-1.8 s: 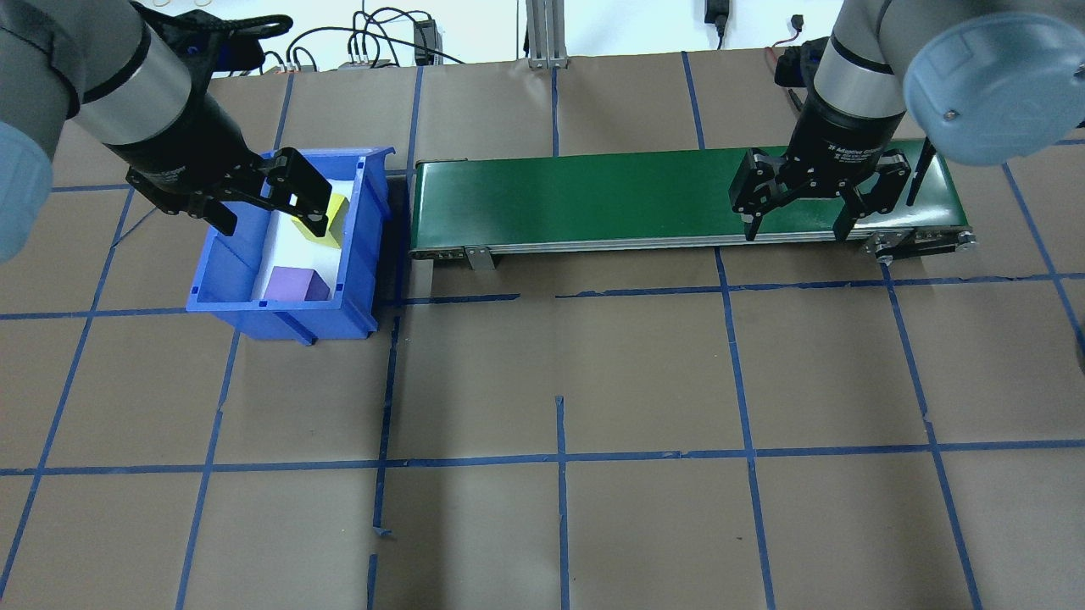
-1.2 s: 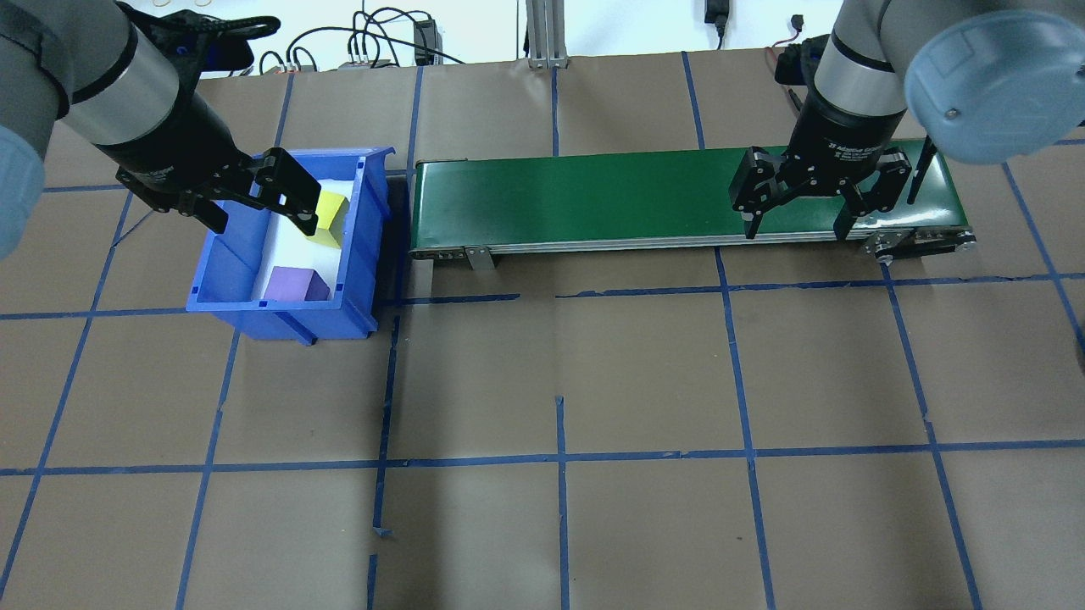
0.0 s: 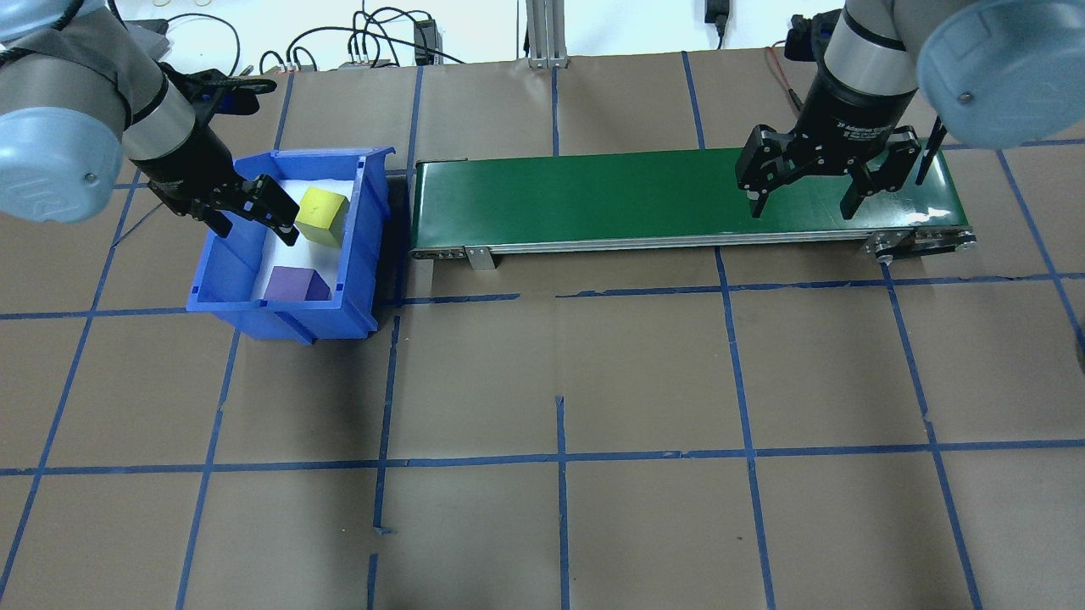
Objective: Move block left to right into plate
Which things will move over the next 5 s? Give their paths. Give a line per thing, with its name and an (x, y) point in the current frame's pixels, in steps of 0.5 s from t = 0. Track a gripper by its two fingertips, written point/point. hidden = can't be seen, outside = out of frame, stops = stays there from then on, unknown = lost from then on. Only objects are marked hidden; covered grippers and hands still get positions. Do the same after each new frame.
purple block: (295, 290) (295, 290) (295, 290) (295, 288) (261, 220) (294, 146) (398, 175) (468, 203) (496, 208) (518, 208) (540, 207)
robot's left gripper: (235, 237)/(295, 244) (264, 269)/(319, 274) (287, 295)/(332, 300) (296, 290)/(324, 294) (253, 202)/(287, 207) (293, 136)/(329, 140) (407, 158)/(437, 160) (428, 187)/(487, 187) (392, 158)/(453, 158) (288, 147)/(348, 155) (266, 173)/(321, 182)
robot's right gripper: (757, 198)/(843, 201) (765, 178)/(853, 182) (780, 167)/(872, 172) (787, 170)/(880, 175) (792, 171)/(884, 177) (807, 168)/(900, 176) (807, 186)/(901, 193) (806, 185)/(900, 192) (810, 185)/(904, 192) (810, 185)/(904, 192) (834, 174)/(920, 187)

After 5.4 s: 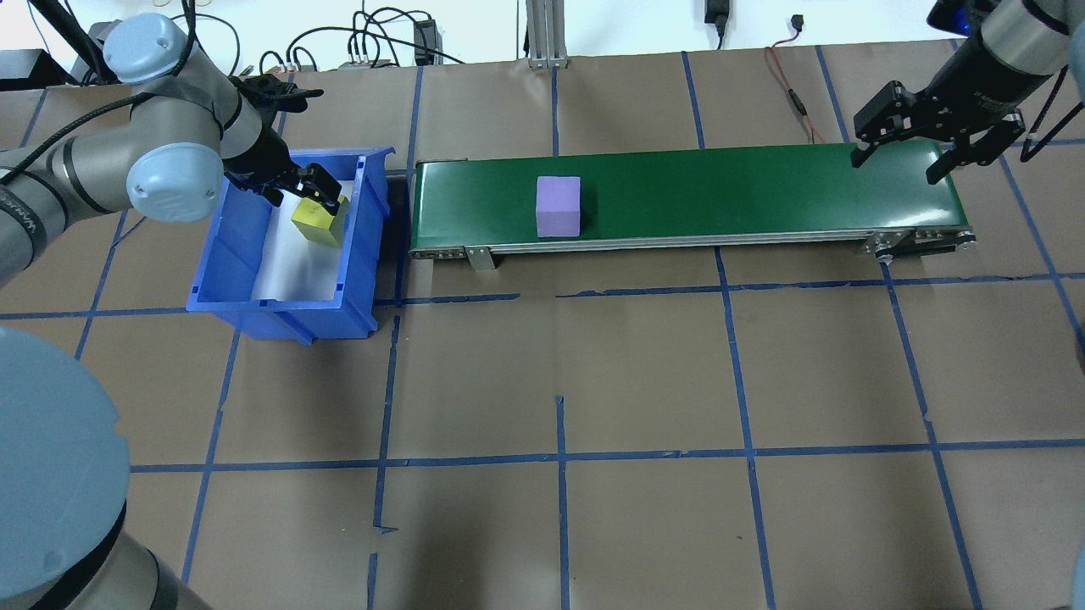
purple block: (558, 207) (582, 205) (598, 205) (624, 203) (655, 202) (677, 201) (699, 200) (722, 199) (746, 198) (770, 197) (793, 197)
yellow block: (320, 217) (320, 217) (316, 210) (325, 184) (403, 145) (451, 163) (473, 182) (495, 180) (516, 179) (539, 178) (561, 177)
robot's left gripper: (281, 201)/(334, 210) (289, 213)/(338, 219) (305, 212)/(327, 215) (290, 167)/(315, 169) (389, 142)/(416, 145) (414, 153)/(470, 157) (409, 176)/(466, 176) (323, 181)/(395, 179) (225, 244)/(314, 246) (226, 256)/(314, 258) (235, 255)/(321, 257)
robot's right gripper: (857, 161)/(927, 177) (838, 143)/(893, 157) (806, 165)/(854, 178) (788, 156)/(831, 174) (786, 157)/(828, 176) (785, 160)/(828, 179) (787, 163)/(831, 181) (789, 165)/(832, 182) (789, 164)/(833, 182) (790, 161)/(834, 181) (794, 170)/(841, 190)

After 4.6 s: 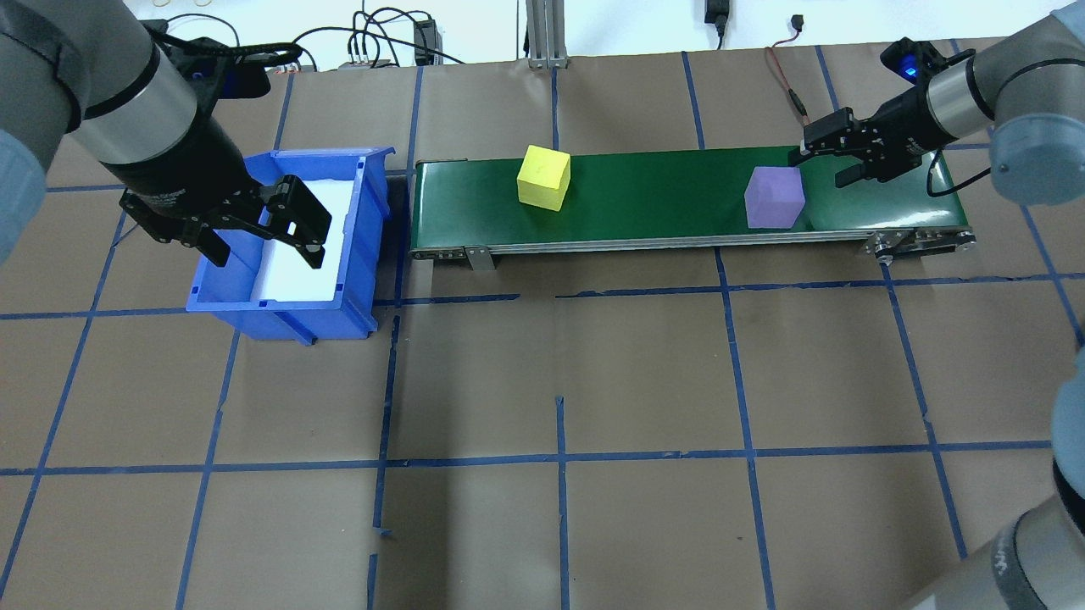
purple block: (773, 197) (796, 197) (812, 196) (820, 196) (841, 191) (945, 207) (1082, 234) hidden hidden hidden hidden
yellow block: (542, 178) (564, 177) (582, 176) (605, 175) (631, 173) (654, 172) (677, 171) (699, 171) (723, 170) (744, 169) (767, 168)
robot's left gripper: (227, 258)/(315, 260) (238, 249)/(324, 252) (249, 222)/(329, 230) (246, 228)/(330, 228) (240, 221)/(324, 221) (221, 214)/(309, 214) (204, 209)/(294, 212) (197, 207)/(287, 211) stops
robot's right gripper: (790, 161)/(835, 181) (795, 172)/(842, 192) (795, 178)/(843, 197) (795, 189)/(835, 205) (812, 200)/(824, 204) (897, 186)/(911, 189) outside outside outside outside (957, 172)/(1013, 201)

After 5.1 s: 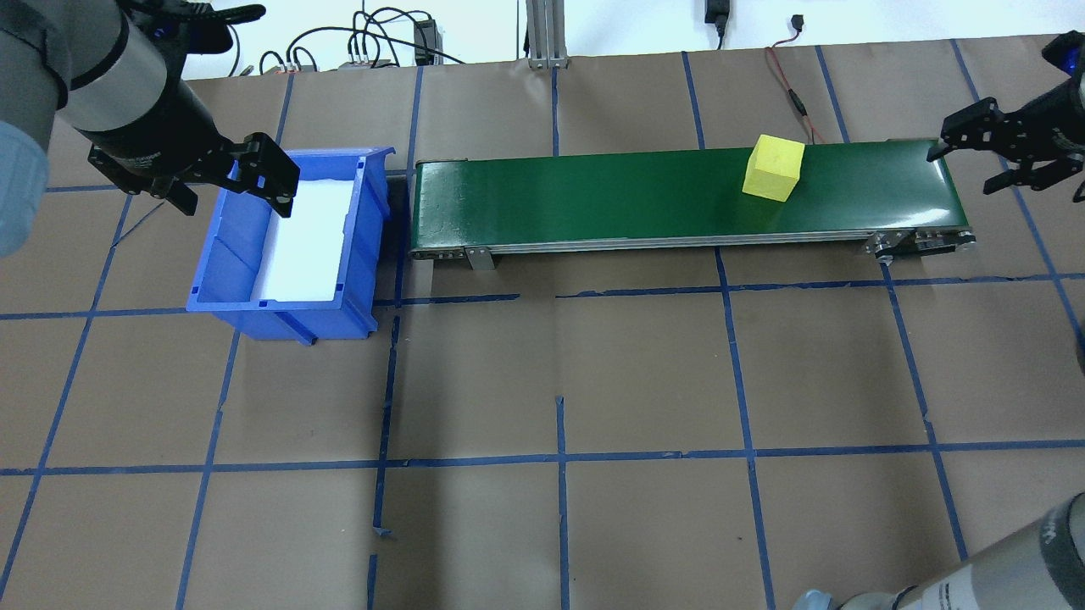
yellow block: (773, 168) (797, 166) (820, 166) (841, 166) (876, 169) (964, 217) hidden hidden hidden hidden hidden
robot's right gripper: (932, 158)/(985, 189) (870, 135)/(916, 171) (839, 131)/(884, 166) (827, 137)/(871, 170) (853, 174)/(868, 183) (931, 192)/(950, 196) (1057, 333)/(1082, 335) outside outside outside outside

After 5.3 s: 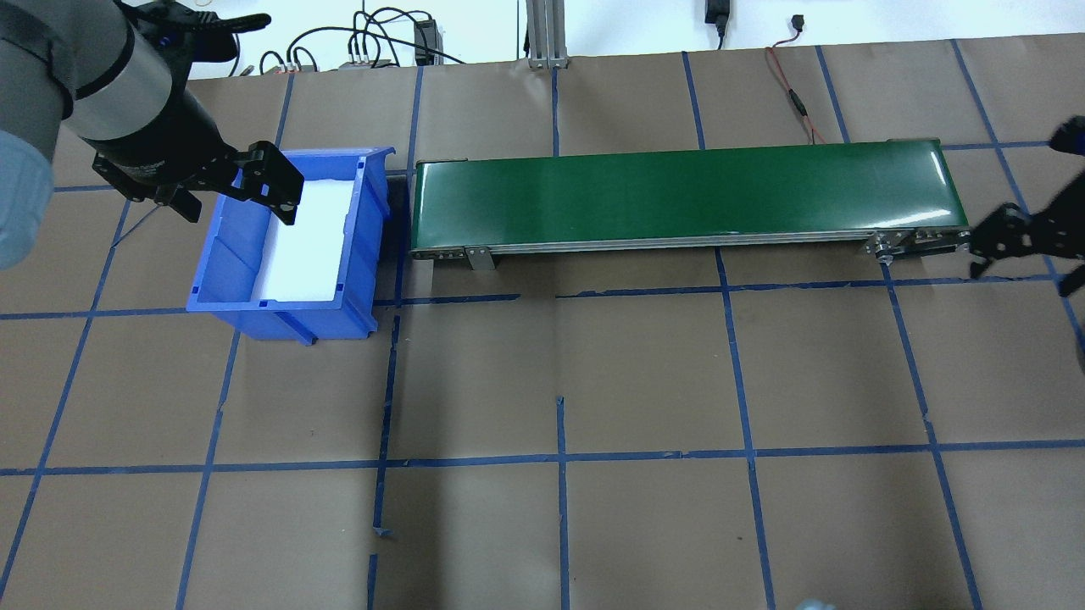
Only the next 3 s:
robot's right gripper: (978, 277)/(1064, 295) (807, 241)/(904, 260) (795, 275)/(904, 285) (772, 248)/(874, 255) (765, 233)/(863, 242) stops

